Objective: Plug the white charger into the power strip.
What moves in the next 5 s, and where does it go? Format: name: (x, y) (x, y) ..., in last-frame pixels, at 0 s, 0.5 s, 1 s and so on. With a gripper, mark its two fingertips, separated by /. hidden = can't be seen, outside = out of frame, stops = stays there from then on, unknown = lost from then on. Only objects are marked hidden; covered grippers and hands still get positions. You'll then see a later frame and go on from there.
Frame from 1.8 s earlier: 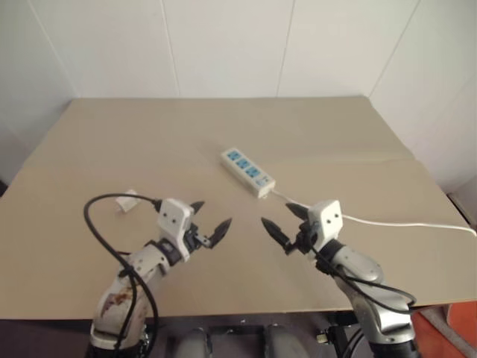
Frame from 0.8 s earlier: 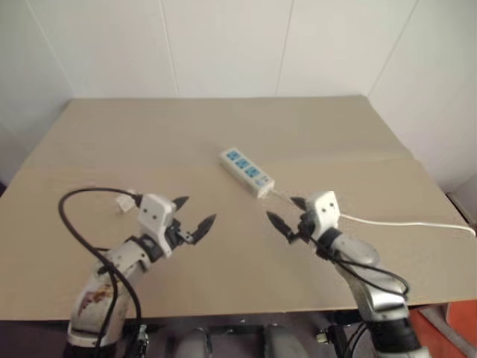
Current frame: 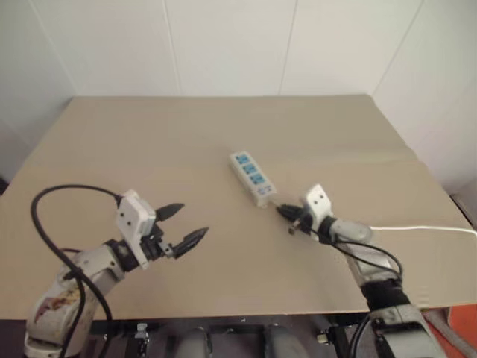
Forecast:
white power strip with blue sockets: (253, 178) (254, 210) (254, 210) (251, 205) (250, 204) (250, 204) (249, 203) (247, 202) (240, 209) (224, 233) (216, 238)
left gripper: (185, 204)/(209, 227) (190, 201)/(214, 226) (190, 202)/(212, 227) (188, 203)/(210, 228) (186, 206)/(209, 230) (186, 207)/(209, 231) (186, 208)/(210, 231) (188, 208)/(211, 231) (177, 195)/(200, 220) (140, 166)/(162, 194) (119, 180)/(144, 197)
right gripper: (281, 204)/(275, 207) (293, 223)/(285, 231) (290, 219)/(274, 235) (285, 212)/(265, 230) (280, 206)/(262, 224) (277, 204)/(259, 222) (275, 204)/(255, 222) (272, 204)/(252, 221) (267, 208)/(249, 227) (255, 221)/(245, 250) (247, 225)/(238, 255)

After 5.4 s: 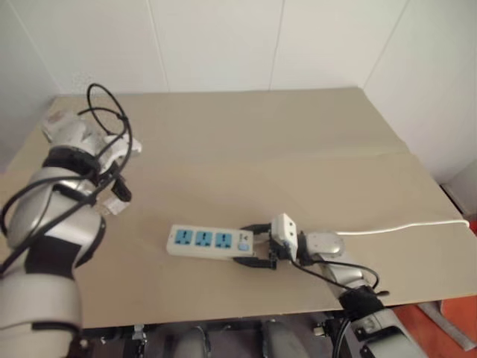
white power strip with blue sockets: (210, 242) (212, 241) (212, 241) (211, 243) (210, 246) (209, 249) (209, 252) (209, 252) (210, 252) (213, 253) (215, 253)
white charger: (116, 203) (121, 201) (123, 200) (183, 158) (214, 168) (221, 208) (226, 242) (227, 241) (229, 241) (230, 245) (232, 248)
left gripper: (101, 191)/(129, 200) (109, 194)/(132, 203) (116, 195)/(134, 201) (181, 146)/(195, 157) (217, 155)/(226, 168) (225, 196)/(231, 211) (232, 232)/(235, 248) (233, 231)/(237, 246) (235, 232)/(238, 247) (236, 235)/(239, 251) (238, 239)/(241, 254)
right gripper: (240, 228)/(233, 259) (242, 229)/(233, 259) (242, 230)/(233, 259) (241, 230)/(233, 259) (240, 231)/(233, 261) (240, 233)/(233, 263) (239, 234)/(233, 265) (239, 234)/(233, 265) (240, 234)/(234, 265) (241, 235)/(237, 266) (243, 236)/(239, 266)

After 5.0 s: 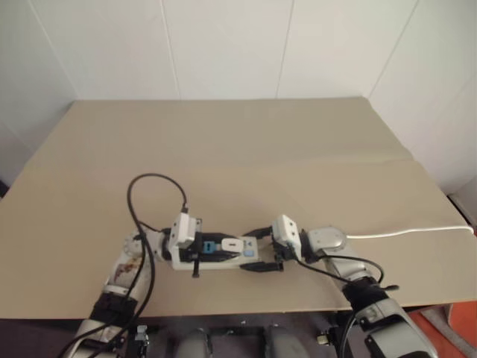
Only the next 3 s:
white power strip with blue sockets: (215, 253) (212, 254) (209, 256) (206, 258) (206, 259) (209, 258) (213, 257)
white charger: (232, 248) (227, 250) (221, 252) (217, 254) (217, 255) (220, 254) (225, 254)
left gripper: (238, 239)/(241, 254) (233, 241)/(236, 256) (227, 243)/(231, 259) (223, 245)/(227, 261) (222, 246)/(227, 261) (215, 246)/(216, 269) (201, 247)/(198, 283)
right gripper: (243, 236)/(239, 266) (240, 237)/(237, 268) (237, 238)/(234, 269) (234, 239)/(231, 271) (233, 240)/(230, 271) (236, 240)/(233, 271) (240, 239)/(237, 270)

